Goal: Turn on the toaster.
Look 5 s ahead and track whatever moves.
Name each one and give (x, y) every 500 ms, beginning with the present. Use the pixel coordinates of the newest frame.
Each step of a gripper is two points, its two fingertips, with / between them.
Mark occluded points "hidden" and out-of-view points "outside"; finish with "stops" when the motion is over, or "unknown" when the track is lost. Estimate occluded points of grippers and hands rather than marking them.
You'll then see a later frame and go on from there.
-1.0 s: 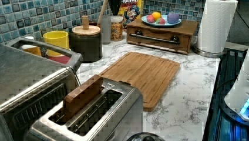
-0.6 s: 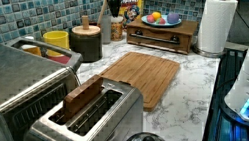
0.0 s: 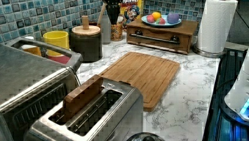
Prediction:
brown toy toast slice: (84, 101) (84, 101) (84, 101) (84, 101) (84, 101) (84, 101) (84, 101) (84, 101) (84, 104) (84, 110) (83, 115)
black robot gripper: (113, 25)/(115, 24) (108, 31)/(110, 30) (105, 42)/(107, 41) (110, 51)/(112, 50) (115, 60)/(117, 59) (120, 69)/(122, 68) (120, 73)/(122, 72) (118, 78)/(120, 76) (123, 86)/(125, 84) (122, 92)/(124, 90) (121, 97)/(123, 95)

